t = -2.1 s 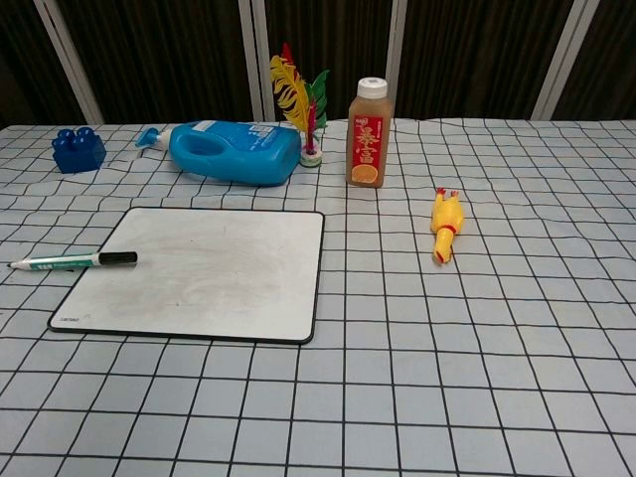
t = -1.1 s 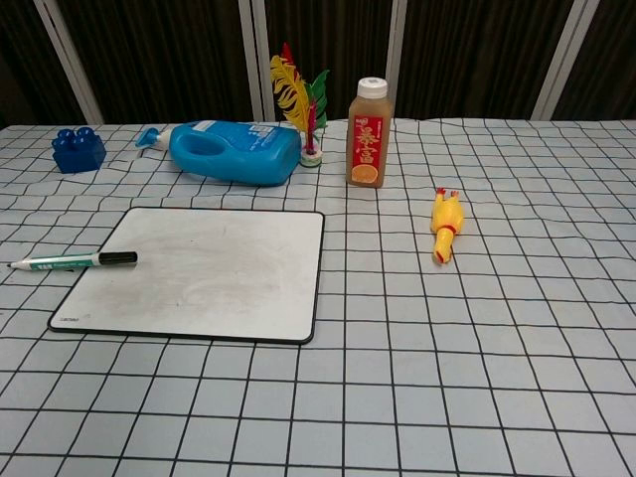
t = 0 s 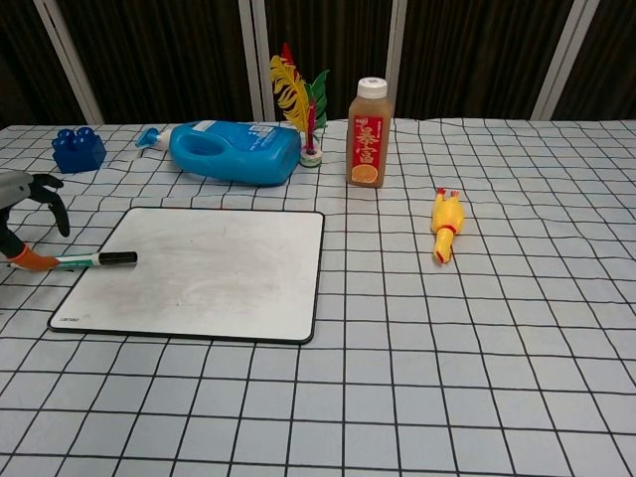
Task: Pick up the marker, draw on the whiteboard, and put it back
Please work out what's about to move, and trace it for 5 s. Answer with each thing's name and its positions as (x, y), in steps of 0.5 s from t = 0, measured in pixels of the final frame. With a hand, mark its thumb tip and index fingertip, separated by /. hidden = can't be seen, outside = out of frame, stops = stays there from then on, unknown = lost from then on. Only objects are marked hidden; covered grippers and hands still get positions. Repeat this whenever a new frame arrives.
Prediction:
green and white marker with black cap: (74, 261) (74, 261) (75, 261) (83, 249) (122, 197) (200, 175) (248, 199) (253, 208) (250, 212) (234, 207) (226, 176)
robot hand with orange thumb: (57, 262)/(66, 235) (73, 271)/(78, 244) (84, 271)/(88, 250) (94, 257)/(96, 240) (128, 203)/(128, 184) (204, 179)/(203, 161) (251, 206)/(248, 187) (256, 215)/(253, 196) (253, 219)/(250, 200) (237, 214)/(235, 195) (230, 184)/(225, 164)

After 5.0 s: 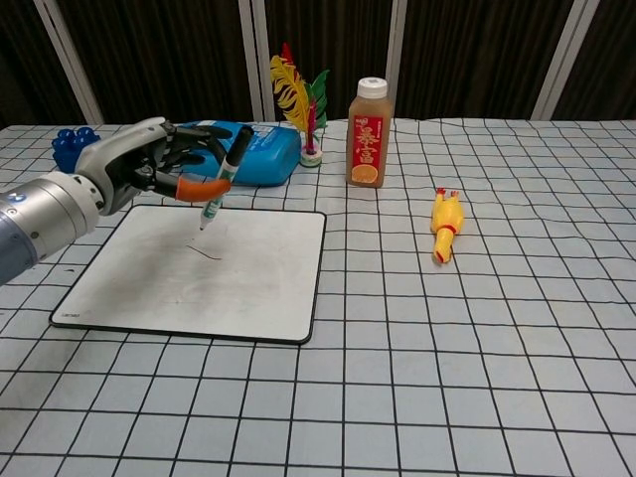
green and white marker with black cap: (226, 176) (237, 206) (244, 211) (250, 213) (241, 222) (214, 235) (188, 184) (140, 177) (101, 234) (101, 261) (99, 263)
robot hand with orange thumb: (230, 184)/(225, 164) (240, 213)/(237, 194) (248, 218)/(244, 199) (255, 219)/(250, 200) (246, 227)/(242, 209) (220, 239)/(218, 222) (194, 190)/(188, 171) (146, 185)/(144, 166) (100, 243)/(107, 217) (84, 270)/(100, 229) (29, 240)/(36, 133)

